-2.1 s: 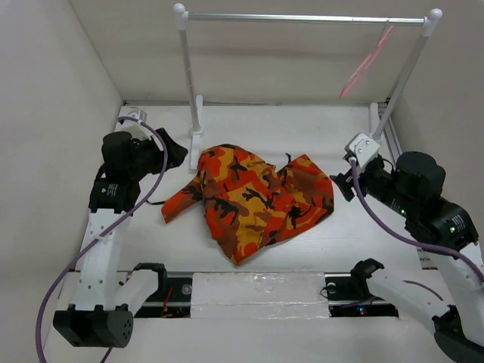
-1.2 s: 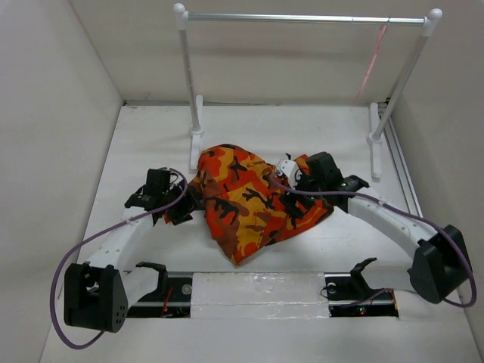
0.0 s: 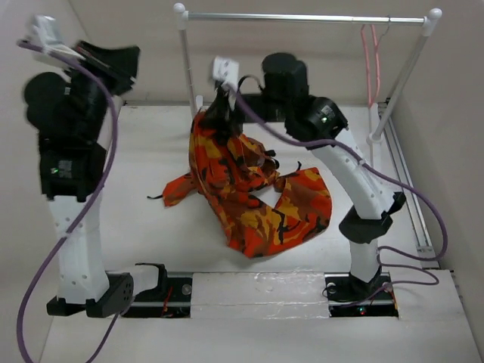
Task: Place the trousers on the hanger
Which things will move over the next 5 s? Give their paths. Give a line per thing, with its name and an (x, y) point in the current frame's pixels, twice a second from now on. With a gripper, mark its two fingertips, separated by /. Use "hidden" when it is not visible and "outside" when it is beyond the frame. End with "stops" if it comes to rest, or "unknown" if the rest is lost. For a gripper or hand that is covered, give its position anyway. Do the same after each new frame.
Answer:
orange camouflage trousers: (252, 193) (275, 195) (287, 199) (283, 187) (266, 160) (260, 175) (258, 202) (257, 209) (258, 209) (269, 206) (285, 199)
robot's left gripper: (138, 47)/(140, 46) (201, 167)/(210, 162) (221, 241)/(239, 237) (251, 248)/(264, 246) (207, 150)/(210, 149) (153, 173)/(168, 167) (173, 162)/(197, 153) (197, 172)/(216, 168) (196, 181)/(210, 178) (192, 173)/(194, 172) (153, 143)/(155, 142)
robot's right gripper: (199, 119)/(199, 119) (352, 130)/(352, 130) (366, 145)/(366, 145) (360, 144)/(360, 144) (336, 139)/(336, 139) (346, 170)/(346, 170) (336, 221)/(351, 206) (351, 185)/(369, 182) (350, 181)/(363, 184) (364, 168)/(364, 168) (405, 163)/(405, 163)

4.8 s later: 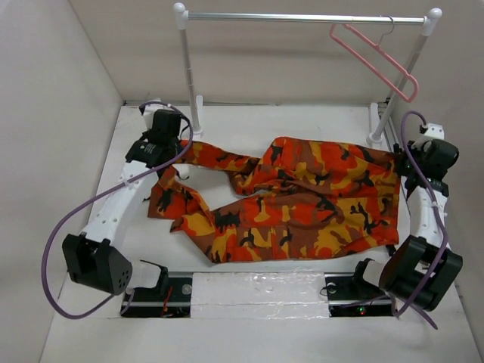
orange camouflage trousers: (287, 201) (281, 197) (277, 201) (275, 201) (274, 200) (272, 200) (271, 198) stops
robot's left gripper: (169, 148)/(171, 147) (129, 140)/(131, 139) (126, 137)/(147, 124) (162, 176)/(180, 168) (182, 184)/(190, 179) (171, 176)/(173, 175) (118, 178)/(120, 176) (111, 162)/(112, 159) (129, 178)/(131, 177) (127, 180)/(129, 178) (93, 178)/(95, 176)
robot's right gripper: (397, 159)/(397, 159) (406, 165)/(406, 165) (395, 145)/(412, 150) (313, 174)/(316, 172) (303, 196)/(310, 189) (306, 200)/(314, 193) (319, 212)/(333, 202) (352, 208)/(367, 208) (396, 233)/(412, 242) (377, 243)/(391, 255) (422, 204)/(426, 206)

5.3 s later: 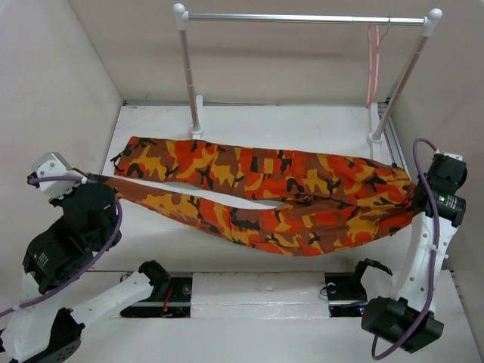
orange camouflage trousers: (268, 194) (263, 196) (261, 176) (263, 170) (262, 168) (262, 168) (260, 168) (259, 169) (259, 169) (259, 172) (257, 185)
robot's left gripper: (90, 173)/(92, 171) (137, 172)/(139, 171) (117, 146)/(119, 145) (118, 149)/(138, 136) (122, 157)/(130, 148) (132, 161)/(138, 153) (132, 156)/(133, 155) (111, 174)/(126, 157) (124, 185)/(136, 171) (129, 175)/(131, 173) (111, 198)/(118, 191)
robot's right gripper: (428, 208)/(434, 210) (410, 193)/(415, 193) (408, 166)/(412, 166) (388, 142)/(407, 147) (392, 143)/(392, 143) (322, 175)/(328, 171) (314, 184)/(319, 180) (321, 186)/(335, 179) (356, 190)/(373, 197) (373, 187)/(373, 187) (390, 191)/(402, 197)

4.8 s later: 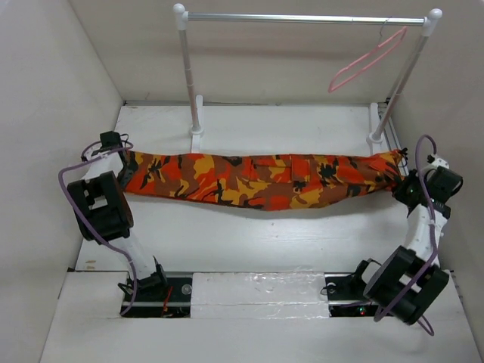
orange camouflage trousers: (259, 180) (255, 191) (254, 191) (255, 191) (284, 189) (268, 189) (235, 188) (216, 192) (216, 192) (216, 192) (215, 196)
robot's left gripper: (120, 190)/(122, 189) (116, 182)/(133, 163) (215, 179)/(221, 177) (231, 190)/(233, 190) (275, 217)/(277, 218) (290, 221)/(292, 221) (140, 133)/(146, 125) (136, 147)/(152, 133) (164, 181)/(178, 172) (166, 189)/(176, 182) (158, 190)/(159, 189)
robot's right gripper: (395, 189)/(395, 189) (391, 191)/(410, 204) (388, 193)/(401, 207) (394, 182)/(394, 182) (405, 129)/(405, 129) (305, 135)/(305, 135) (201, 123)/(201, 123) (204, 197)/(206, 194) (263, 202)/(272, 191) (256, 212)/(259, 206) (256, 215)/(256, 215)

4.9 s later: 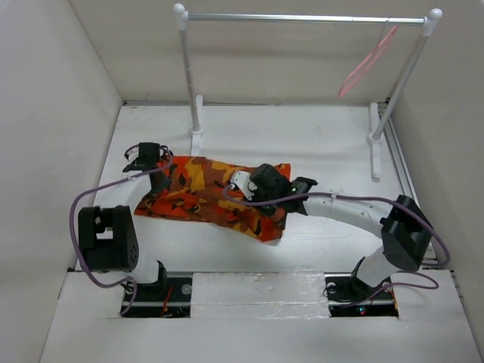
orange camouflage trousers: (214, 194) (219, 203) (220, 202) (220, 198) stops
pink hanger: (369, 60) (370, 61) (370, 61) (370, 61) (369, 61) (370, 61) (369, 60) (369, 57) (371, 51) (375, 46) (384, 42)
robot's left gripper: (161, 189)/(162, 188) (159, 182)/(165, 179) (194, 188)/(198, 186) (182, 202)/(185, 200) (234, 124)/(238, 123) (264, 156)/(277, 158) (259, 161)/(271, 162) (257, 163)/(270, 165) (256, 165)/(269, 167) (254, 169)/(266, 170) (266, 142)/(275, 143)
robot's right gripper: (258, 209)/(258, 209) (260, 242)/(264, 228) (284, 202)/(284, 202) (278, 182)/(284, 176) (346, 94)/(346, 94) (351, 66)/(365, 69) (352, 64)/(364, 70) (350, 64)/(361, 69) (328, 67)/(334, 72) (324, 65)/(327, 67) (324, 78)/(326, 79)

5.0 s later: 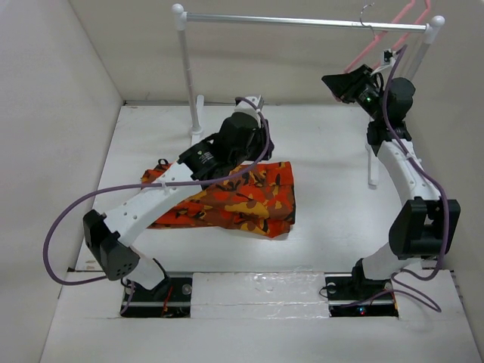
orange camouflage trousers: (219, 197) (219, 197) (219, 197) (219, 197) (219, 197) (219, 197) (219, 197) (224, 195) (231, 192) (238, 190) (239, 189)
pink hanger: (384, 41) (378, 63) (372, 84) (343, 118) (314, 155) (298, 186) (291, 194) stops
robot's left gripper: (265, 145)/(273, 146) (280, 113)/(289, 113) (303, 114)/(318, 116) (317, 147)/(330, 149) (318, 167)/(320, 167) (294, 201)/(295, 201) (293, 204)/(295, 204) (291, 203)/(293, 202) (289, 204)/(291, 204) (292, 200)/(294, 199) (293, 206)/(294, 205)
robot's right gripper: (324, 76)/(326, 77) (332, 93)/(334, 93) (322, 131)/(323, 130) (303, 172)/(304, 171) (292, 195)/(297, 193) (312, 194)/(312, 194) (302, 186)/(304, 186) (286, 190)/(292, 188) (288, 186)/(288, 186) (318, 174)/(318, 174) (308, 191)/(322, 186)

